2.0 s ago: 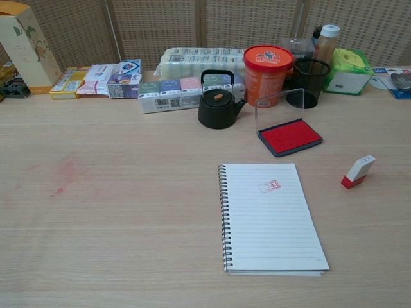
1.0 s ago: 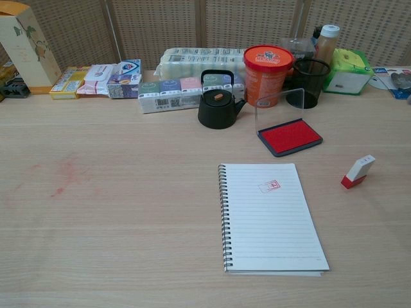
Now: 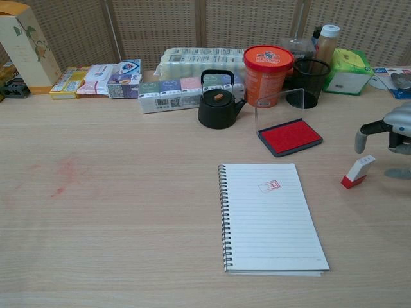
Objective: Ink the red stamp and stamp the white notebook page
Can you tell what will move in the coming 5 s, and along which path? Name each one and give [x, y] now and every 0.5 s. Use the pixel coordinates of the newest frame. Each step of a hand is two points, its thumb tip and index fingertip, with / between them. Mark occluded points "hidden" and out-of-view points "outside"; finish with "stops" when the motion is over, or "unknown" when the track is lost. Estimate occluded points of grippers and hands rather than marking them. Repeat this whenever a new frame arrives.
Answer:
red and white stamp: [358, 172] [358, 172] [358, 172] [358, 172] [355, 171] [347, 167] [330, 134] [316, 118] [306, 118] [302, 123] [302, 126]
five-fingered robot hand: [385, 173]/[359, 152] [377, 171]/[360, 155] [371, 171]/[358, 157] [366, 169]/[358, 159] [362, 168]/[357, 160] [356, 166]/[352, 157] [340, 130]/[336, 121] [323, 113]/[321, 104] [310, 114]/[309, 105] [306, 120]/[303, 112] [305, 124]/[302, 115]

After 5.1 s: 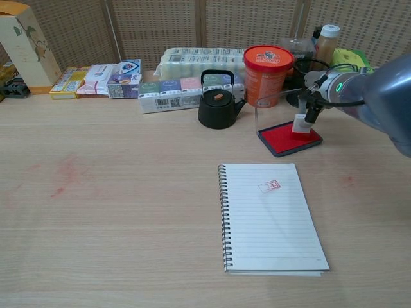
red and white stamp: [302, 126] [302, 126] [302, 127] [301, 123] [303, 111] [290, 147] [272, 190] [265, 200] [255, 198] [252, 199] [252, 201]
five-fingered robot hand: [305, 124]/[302, 116] [306, 125]/[303, 115] [306, 128]/[303, 116] [305, 123]/[302, 112] [308, 110]/[303, 98] [299, 147]/[288, 133] [282, 190]/[269, 174] [273, 200]/[260, 182] [263, 201]/[253, 183] [260, 202]/[250, 185] [260, 206]/[250, 188]

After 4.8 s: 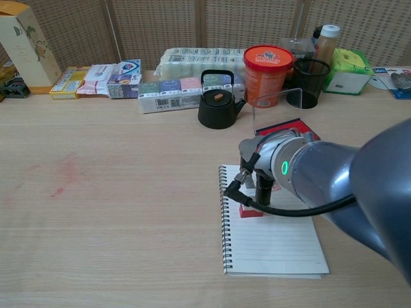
red and white stamp: [252, 201] [251, 201] [250, 202] [254, 205] [254, 197] [254, 215] [260, 220] [262, 224] [262, 225] [264, 223] [274, 198]
five-fingered robot hand: [261, 205]/[250, 188] [259, 206]/[250, 189] [259, 211]/[250, 192] [262, 213]/[253, 194] [263, 205]/[253, 185] [264, 224]/[252, 203] [269, 229]/[257, 208] [271, 234]/[259, 213] [271, 236]/[260, 214] [274, 235]/[263, 213] [284, 208]/[272, 187]

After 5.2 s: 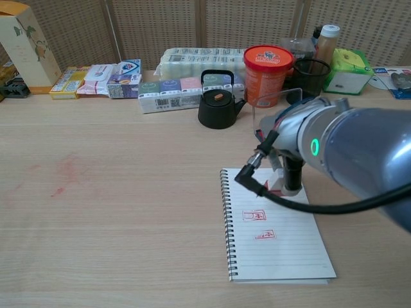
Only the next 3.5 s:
red and white stamp: [279, 182] [335, 151] [343, 164] [354, 159] [358, 158] [354, 167] [342, 183] [336, 189]
five-fingered robot hand: [289, 191]/[277, 171] [345, 158]/[333, 140] [354, 167]/[340, 152] [364, 161]/[351, 148] [369, 159]/[356, 146] [369, 165]/[358, 152] [369, 168]/[359, 154] [368, 158]/[350, 138]

